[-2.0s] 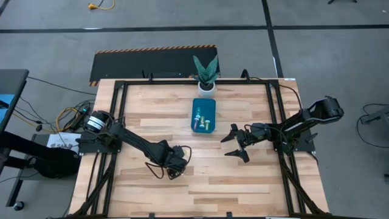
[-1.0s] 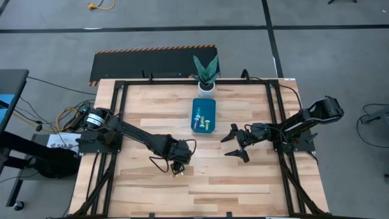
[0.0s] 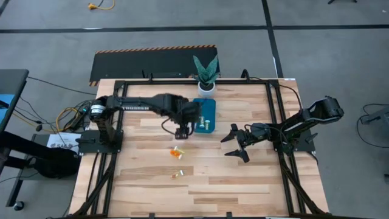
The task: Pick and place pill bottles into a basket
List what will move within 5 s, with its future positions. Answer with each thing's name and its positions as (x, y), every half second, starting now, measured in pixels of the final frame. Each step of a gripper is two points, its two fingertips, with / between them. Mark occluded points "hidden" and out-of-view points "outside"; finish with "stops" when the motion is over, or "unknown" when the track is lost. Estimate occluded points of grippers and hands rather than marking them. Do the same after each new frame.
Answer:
robot's left gripper: (186, 117)/(187, 129) (192, 109)/(191, 119) (202, 108)/(200, 118) (204, 102)/(202, 111) (203, 103)/(202, 113) (203, 101)/(202, 112) (194, 114)/(191, 126) (173, 121)/(174, 133) (166, 142)/(166, 154) (167, 155)/(164, 167) (180, 161)/(171, 171)
robot's right gripper: (224, 155)/(221, 142) (224, 155)/(221, 142) (223, 149)/(220, 137) (222, 145)/(220, 133) stops

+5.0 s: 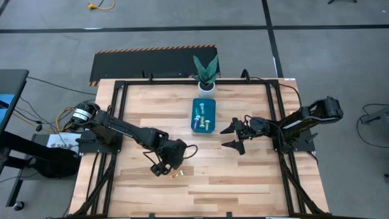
robot's left gripper: (180, 161)/(171, 171) (182, 167)/(172, 177) (184, 167)/(174, 178) (177, 172)/(165, 180) (182, 170)/(170, 178) (183, 170)/(171, 177) (183, 172)/(171, 179) stops
robot's right gripper: (221, 144)/(220, 134) (223, 150)/(221, 139) (224, 153)/(221, 143) stops

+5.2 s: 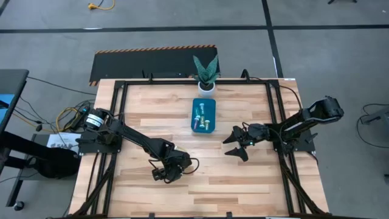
robot's left gripper: (183, 174)/(171, 180) (183, 174)/(171, 180) (183, 172)/(171, 179) (183, 172)/(171, 178) (185, 172)/(173, 179) (185, 174)/(173, 180) (185, 176)/(173, 182) (185, 176)/(173, 182) (185, 177)/(174, 182) (191, 174)/(181, 180) (204, 144)/(197, 154)

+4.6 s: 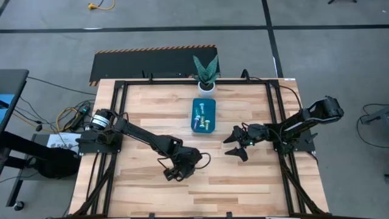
robot's left gripper: (194, 170)/(184, 178) (205, 134)/(199, 145) (207, 95)/(206, 106) (210, 101)/(209, 111) (210, 103)/(209, 113) (209, 102)/(208, 113) (201, 107)/(199, 119) (185, 137)/(182, 148) (177, 137)/(174, 152) (158, 124)/(158, 140) (172, 142)/(170, 156)

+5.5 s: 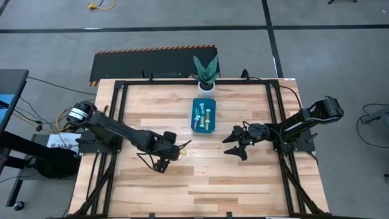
robot's left gripper: (174, 149)/(170, 162) (179, 151)/(174, 163) (178, 151)/(174, 164) (178, 151)/(174, 163) (178, 152)/(174, 164) (179, 152)/(174, 164) (178, 154)/(176, 160) (178, 154)/(176, 159) (179, 154)/(176, 159) (179, 155)/(177, 159) (186, 149)/(184, 152)

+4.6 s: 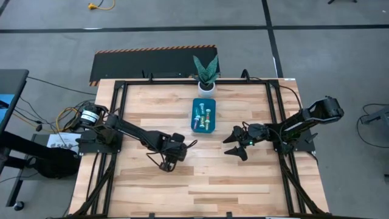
teal basket: (204, 116) (204, 116) (204, 116) (204, 116) (204, 116) (204, 116) (203, 117) (202, 123) (201, 127) stops
green pill bottle: (202, 109) (202, 109) hidden hidden hidden hidden hidden hidden (199, 120) stops
clear pill bottle with red contents: (208, 114) (208, 114) (208, 114) (208, 114) (208, 115) (209, 115) (209, 116) (209, 121) (208, 125) stops
orange pill bottle: hidden hidden hidden hidden (205, 109) (205, 113) (206, 117) (205, 121) (204, 125) stops
purple pill bottle: (196, 123) hidden hidden hidden (196, 123) (196, 123) (196, 123) hidden hidden hidden (192, 131)
blue pill bottle: (198, 113) (198, 113) hidden hidden hidden hidden hidden hidden (195, 122) stops
yellow pill bottle: (202, 122) (202, 122) (202, 122) (202, 122) (202, 122) hidden hidden hidden hidden (198, 132) (198, 132)
yellow-green pill bottle: (207, 125) (207, 125) (207, 125) (207, 125) (207, 125) (207, 125) (207, 126) (205, 132) (204, 136) stops
robot's left gripper: (180, 155)/(178, 158) (190, 145)/(189, 148) (207, 109)/(208, 112) (207, 104)/(209, 107) (205, 108)/(207, 110) (208, 109)/(210, 114) (206, 118)/(208, 124) (198, 140)/(196, 147) (197, 138)/(194, 144) (194, 136)/(192, 142) (188, 152)/(184, 160)

